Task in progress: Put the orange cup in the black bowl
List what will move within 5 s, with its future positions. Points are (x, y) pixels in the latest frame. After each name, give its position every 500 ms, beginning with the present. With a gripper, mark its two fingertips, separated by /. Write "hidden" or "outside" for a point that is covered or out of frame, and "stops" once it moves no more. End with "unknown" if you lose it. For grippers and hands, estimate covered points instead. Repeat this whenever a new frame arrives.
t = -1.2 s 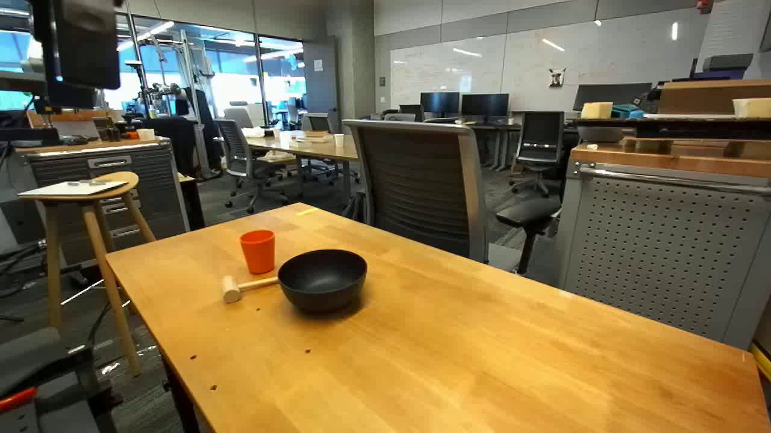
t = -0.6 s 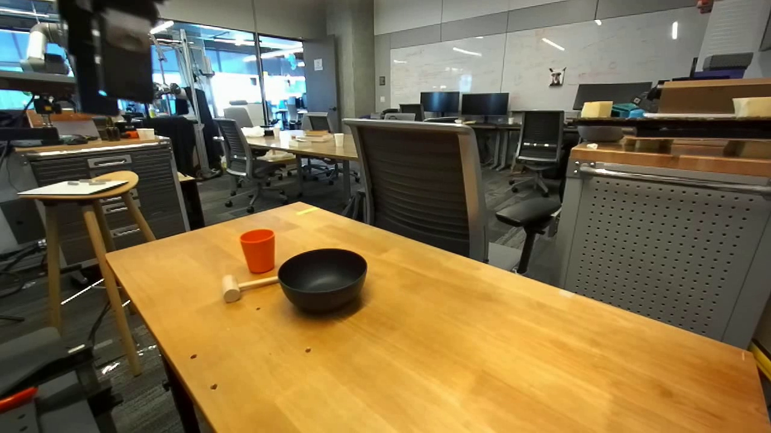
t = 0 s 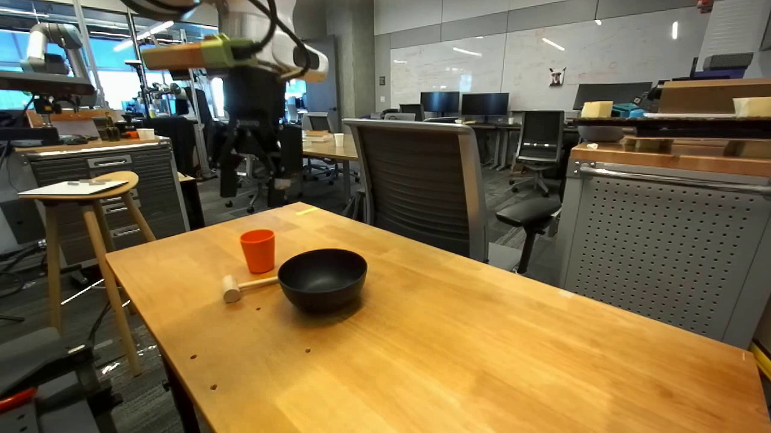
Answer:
orange cup: (258, 251) (258, 251) (258, 251) (268, 246) (279, 244) (305, 229) (343, 216) (331, 242) (309, 274) (321, 274) (332, 273)
gripper: (275, 207)/(231, 199) (289, 231)/(248, 224) (296, 246)/(260, 240) (304, 249)/(283, 245) (295, 247)/(292, 246) (324, 226)/(322, 225) (369, 196)/(367, 195) (348, 244)/(346, 243) (329, 276)/(328, 275) (348, 269)/(347, 268) (356, 270)/(340, 264)

